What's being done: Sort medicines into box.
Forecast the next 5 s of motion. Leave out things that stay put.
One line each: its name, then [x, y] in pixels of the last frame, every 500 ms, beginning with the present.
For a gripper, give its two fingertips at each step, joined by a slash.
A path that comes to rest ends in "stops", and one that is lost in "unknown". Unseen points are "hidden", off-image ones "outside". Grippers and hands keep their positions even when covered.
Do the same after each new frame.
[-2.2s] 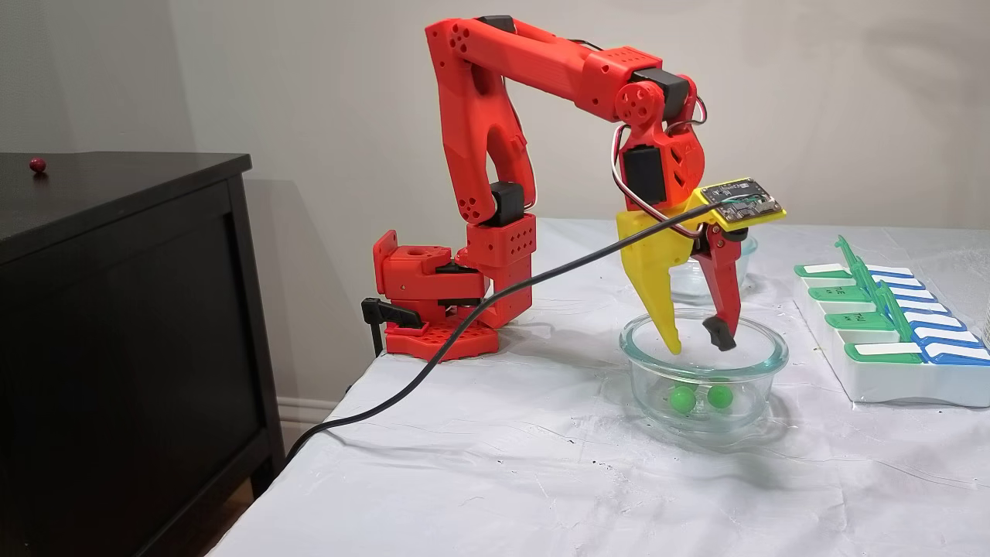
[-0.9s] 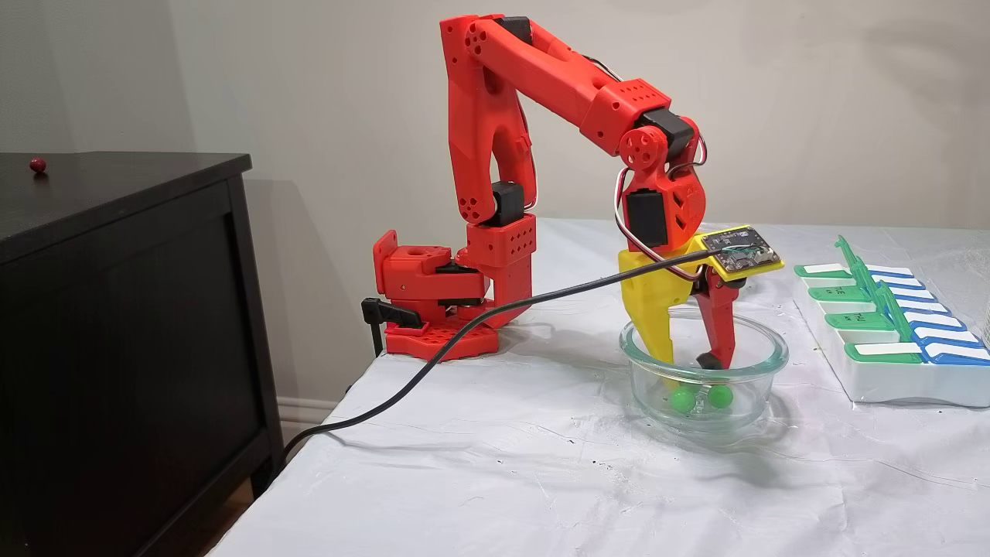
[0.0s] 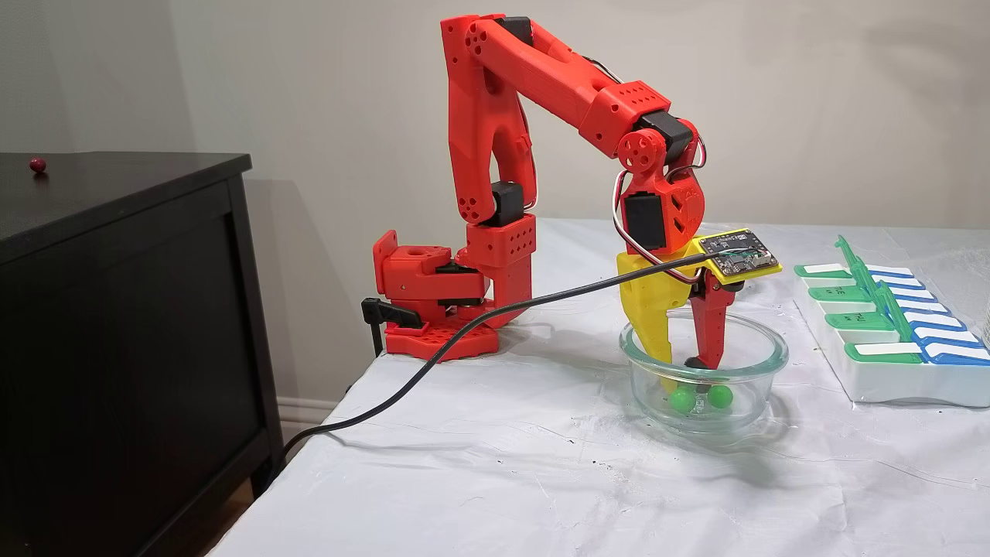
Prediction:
green ball: [685, 378] [730, 296] [791, 224] [802, 236] [814, 253] hidden hidden hidden hidden hidden hidden
yellow and red gripper: [670, 391]/[696, 373] [718, 312]/[746, 298] [784, 240]/[808, 225] [795, 251]/[819, 238] [806, 268]/[832, 253] [815, 274]/[847, 250] [803, 258]/[827, 238] [749, 272]/[761, 267] [708, 330]/[738, 326] [698, 366]/[743, 362] [696, 373]/[737, 368]

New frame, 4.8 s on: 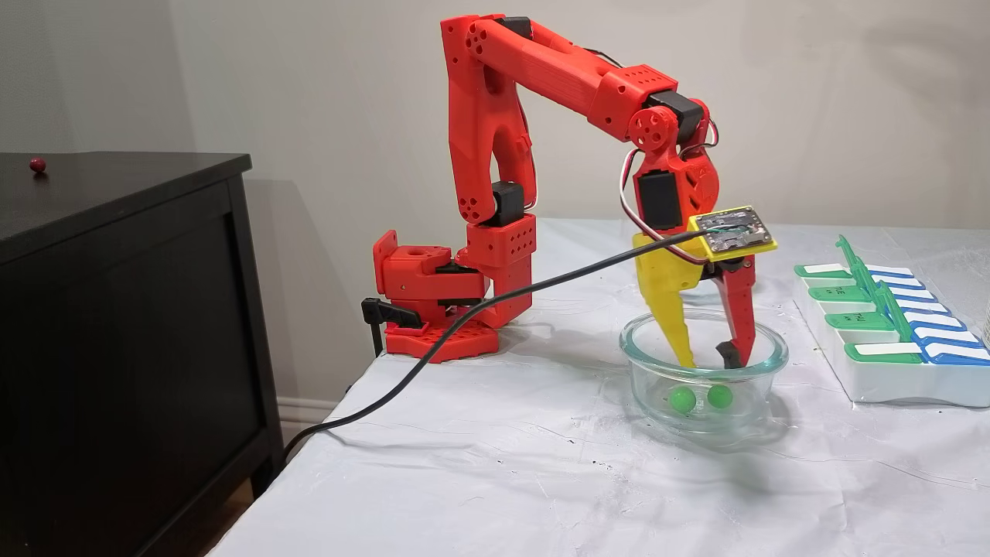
green ball: [719, 396] [719, 396] [719, 396] [719, 396] [719, 396] [719, 396] [719, 396] [719, 395] [719, 395] [795, 248] [811, 266]
yellow and red gripper: [691, 373]/[735, 368] [702, 373]/[739, 367] [702, 380]/[737, 368] [696, 392]/[731, 370] [706, 402]/[741, 381] [707, 410]/[741, 394] [709, 412]/[740, 397] [711, 411]/[737, 398] [712, 408]/[732, 396] [786, 265]/[814, 249] [801, 280]/[828, 268]

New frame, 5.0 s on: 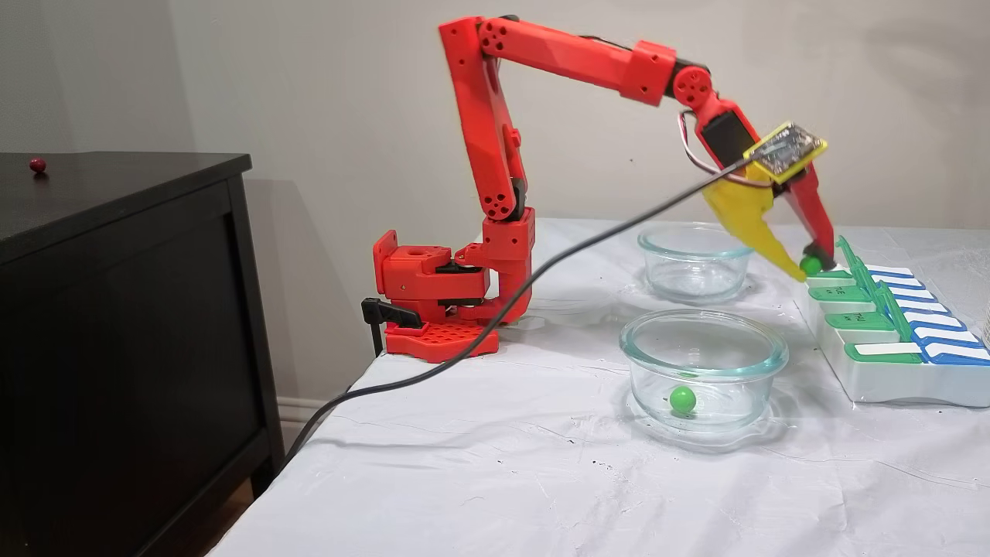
green ball: [811, 266] [829, 283] hidden hidden hidden hidden hidden hidden hidden hidden hidden
yellow and red gripper: [801, 280]/[828, 268] [821, 297]/[845, 285] [827, 308]/[869, 282] [789, 308]/[830, 283] [723, 306]/[744, 299] [689, 324]/[712, 324] [678, 355]/[716, 357] [667, 387]/[719, 390] [665, 389]/[718, 392] stops

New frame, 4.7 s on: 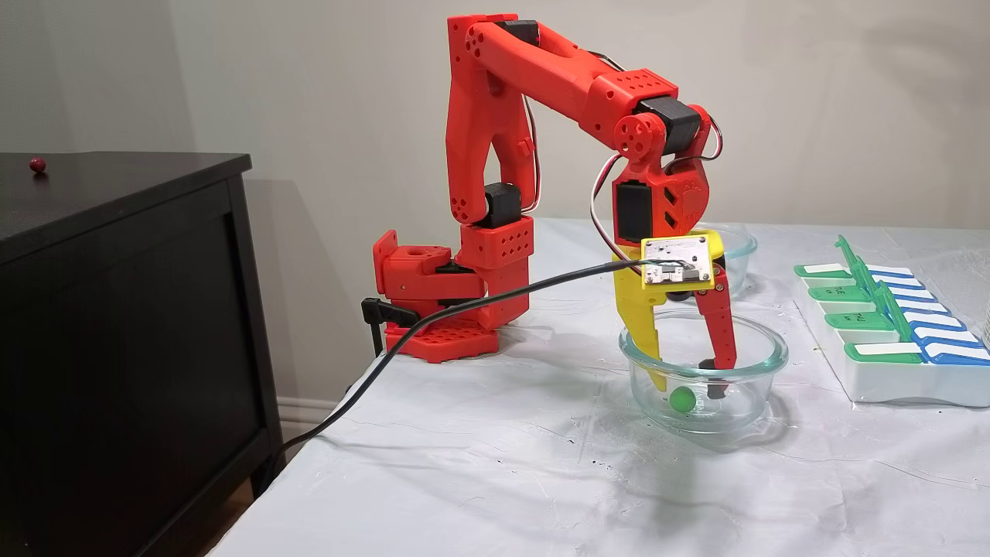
green ball: [682, 399] [680, 399] [680, 399] [682, 399] [685, 399] [687, 397] [734, 313] [818, 267] [852, 288] [852, 313] [869, 321]
yellow and red gripper: [662, 391]/[716, 396] [661, 395]/[714, 402] [662, 397]/[718, 405] [665, 399]/[723, 406] [668, 403]/[716, 410] [669, 404]/[706, 409] [719, 324]/[751, 318] [806, 282]/[835, 267] [841, 301]/[869, 286] [841, 327]/[869, 313] [857, 335]/[885, 320]

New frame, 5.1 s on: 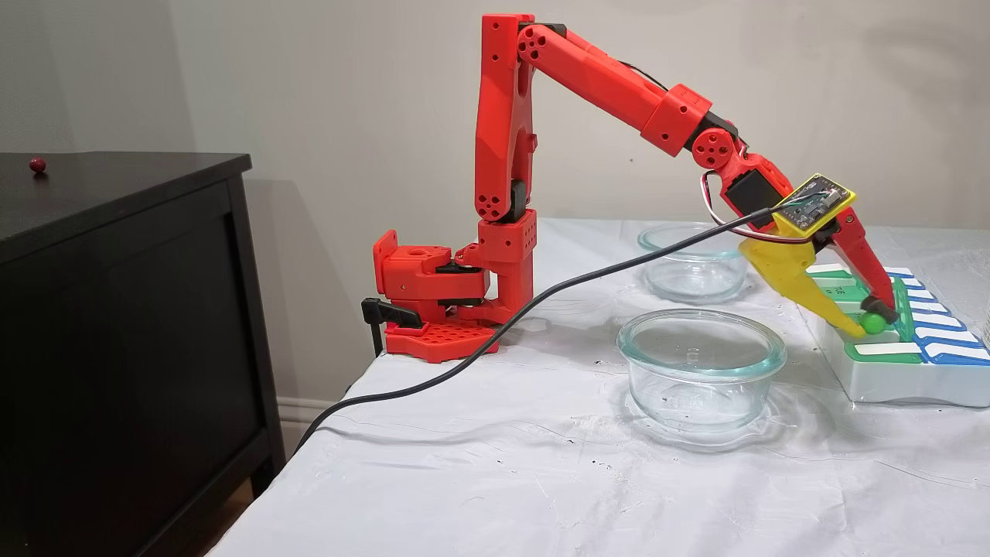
green pill box lid: [849, 255] [849, 255] [849, 255] [849, 255] [848, 257] [840, 265] [828, 277] stops
yellow and red gripper: [862, 336]/[889, 320] [862, 337]/[906, 311] [862, 296]/[894, 276] [863, 254]/[882, 241] [862, 226]/[871, 219] [855, 252]/[864, 246] [839, 273]/[849, 267] [828, 275]/[840, 271] [826, 277]/[838, 272] [814, 280]/[826, 277] [842, 240]/[854, 234]

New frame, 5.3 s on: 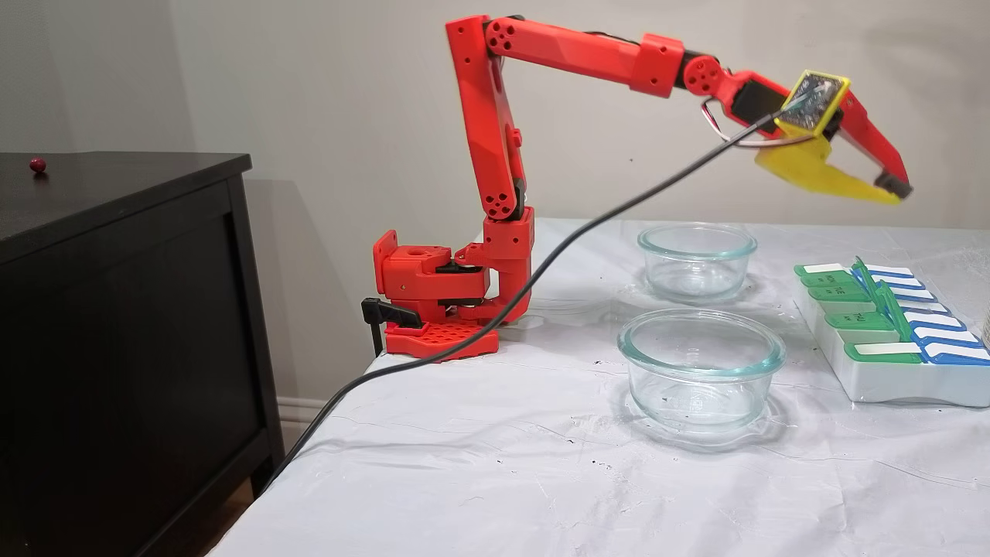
green pill box lid: [868, 280] [859, 290] [850, 299] stops
green pill box lid: [896, 311] [896, 311] [896, 311] [896, 311] [896, 311] [896, 311] [892, 313] [883, 318] [879, 322] [874, 330] [869, 336]
yellow and red gripper: [897, 203]/[906, 195] [875, 243]/[885, 237] [852, 284]/[863, 279] [834, 301]/[845, 298] [831, 297]/[843, 294] [877, 268]/[889, 262] [907, 265]/[919, 257] [876, 306]/[889, 301] [850, 310]/[863, 306] [841, 320]/[854, 317] [834, 328]/[846, 326]

